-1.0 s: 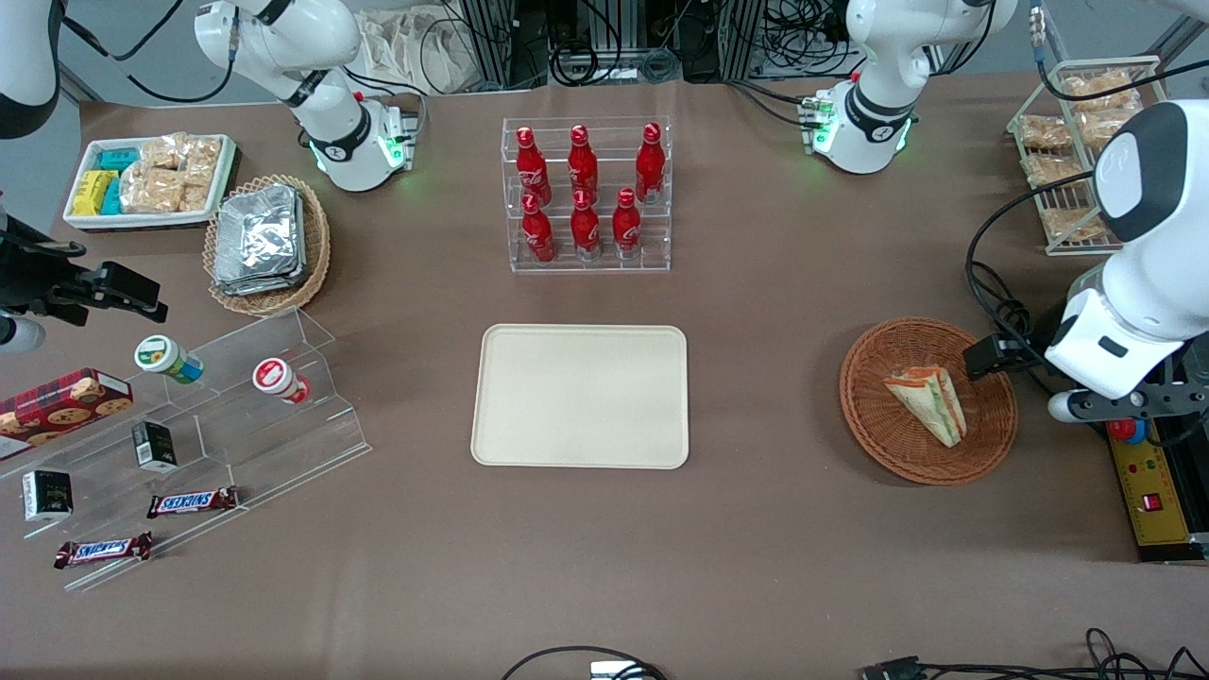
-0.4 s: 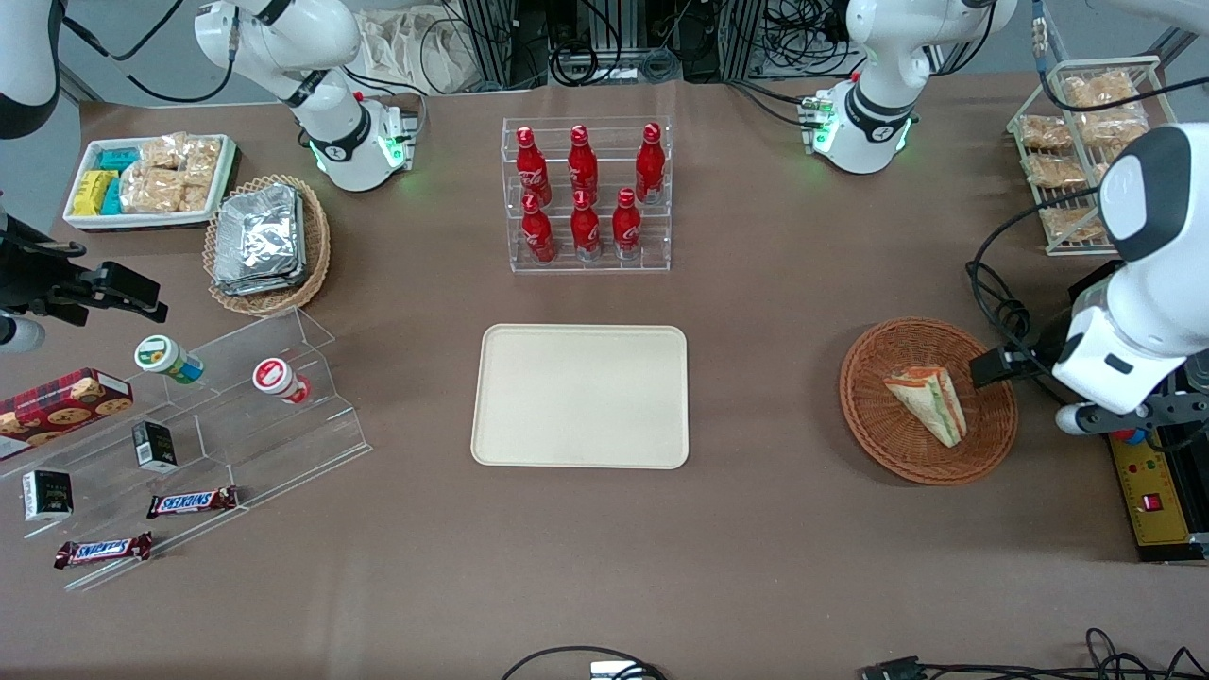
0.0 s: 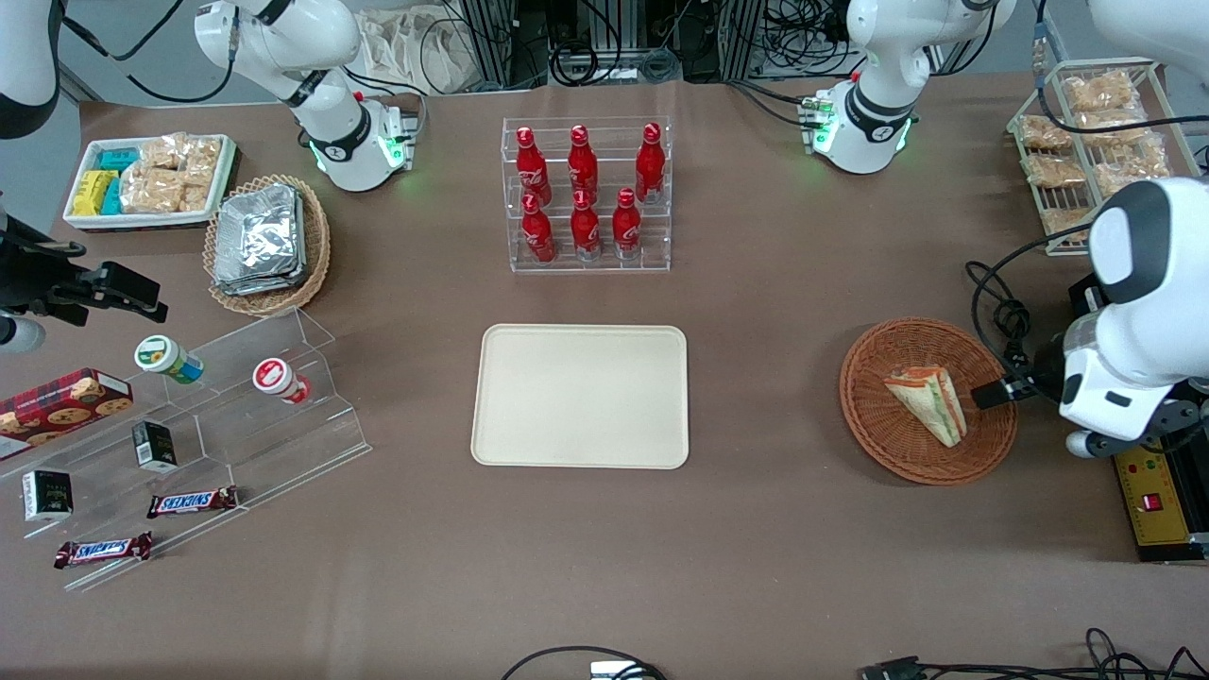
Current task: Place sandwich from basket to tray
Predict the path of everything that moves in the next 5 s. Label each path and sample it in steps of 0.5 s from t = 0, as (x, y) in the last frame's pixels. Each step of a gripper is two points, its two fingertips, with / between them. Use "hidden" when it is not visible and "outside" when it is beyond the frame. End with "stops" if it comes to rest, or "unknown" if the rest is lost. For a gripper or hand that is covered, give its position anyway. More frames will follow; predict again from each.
wrapped triangular sandwich: (929, 402) (929, 402) (929, 402) (932, 401) (935, 401) (944, 410) hidden hidden (720, 414) (666, 413) (657, 406)
gripper: (979, 398)/(1037, 376) (954, 402)/(998, 372) (933, 400)/(972, 366) (920, 399)/(959, 366) (931, 396)/(955, 377) (956, 400)/(963, 395) (952, 395)/(965, 388) (837, 387)/(856, 384) (716, 390)/(737, 389) (661, 390)/(681, 392) (652, 384)/(698, 389)

